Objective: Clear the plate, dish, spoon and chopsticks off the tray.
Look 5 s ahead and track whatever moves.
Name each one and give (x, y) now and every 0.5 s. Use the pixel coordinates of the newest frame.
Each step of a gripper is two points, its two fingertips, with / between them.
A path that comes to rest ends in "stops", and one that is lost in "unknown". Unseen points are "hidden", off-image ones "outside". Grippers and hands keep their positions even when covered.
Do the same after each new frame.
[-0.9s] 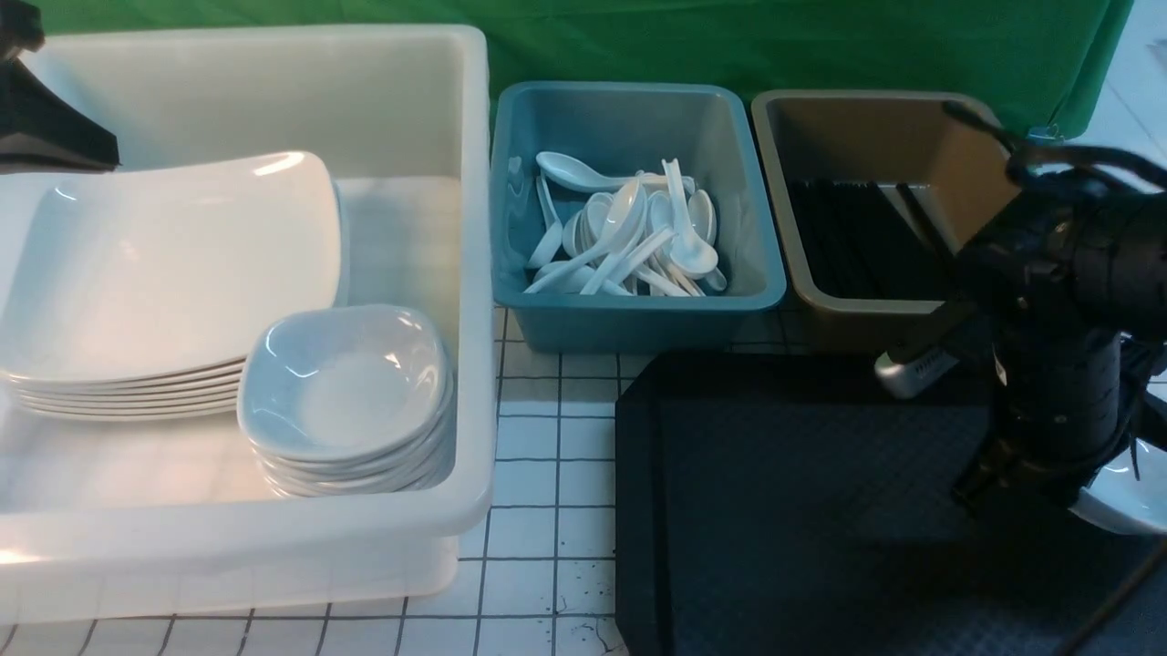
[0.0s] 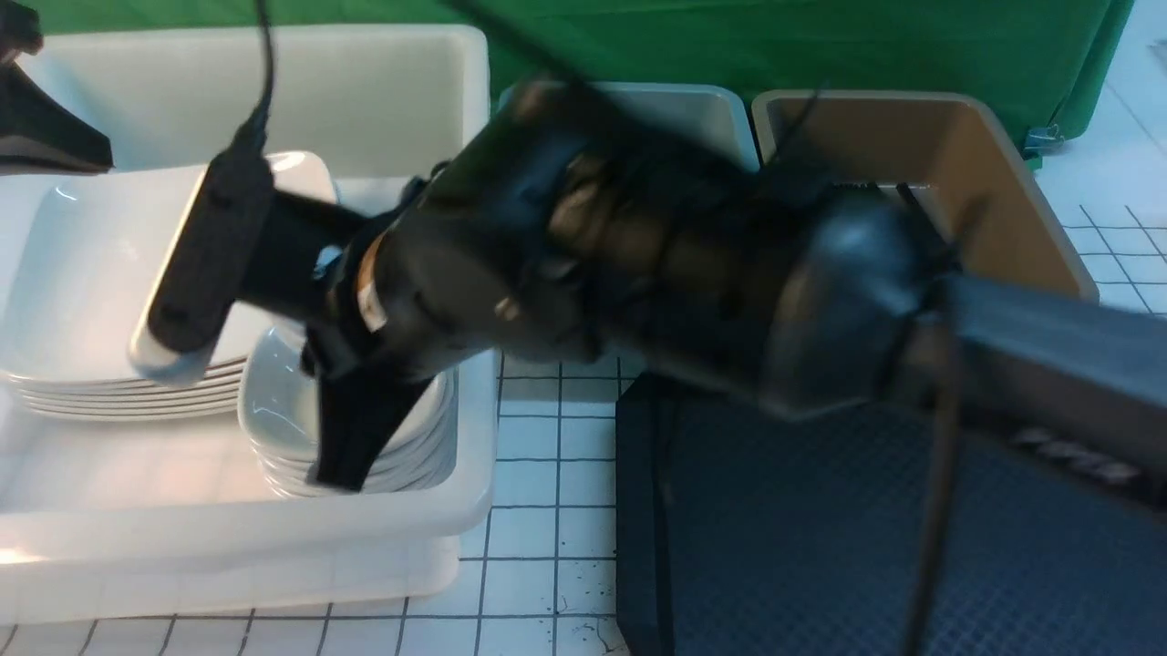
robot's left gripper: (96, 158)/(98, 156) (93, 162)/(96, 160) (91, 161)/(94, 159) (92, 160)/(95, 158) (157, 167)/(160, 166) (183, 180)/(186, 178) (174, 188)/(178, 187) (169, 212)/(173, 210) (86, 149)/(91, 148) (57, 160)/(62, 158) (184, 149)/(188, 148)
robot's right gripper: (355, 418)/(357, 411) (349, 467)/(360, 416) (431, 310)/(451, 244) outside outside (959, 479)/(960, 477) outside outside outside (1066, 576)/(1085, 559) outside

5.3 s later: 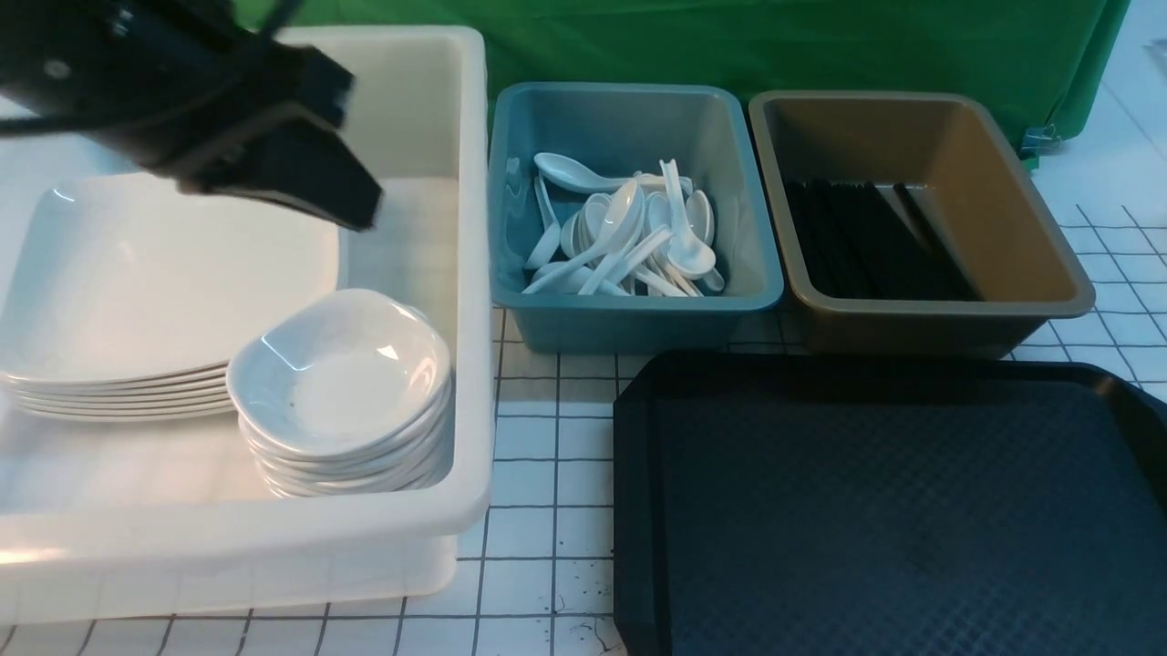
robot's left gripper: (357, 200)/(361, 200) (335, 213)/(340, 215) (192, 262)/(197, 264) (156, 311)/(161, 313) (9, 340)/(14, 342) outside/(4, 580) (92, 331)/(96, 331) (126, 388)/(131, 390) outside/(1, 540) outside outside

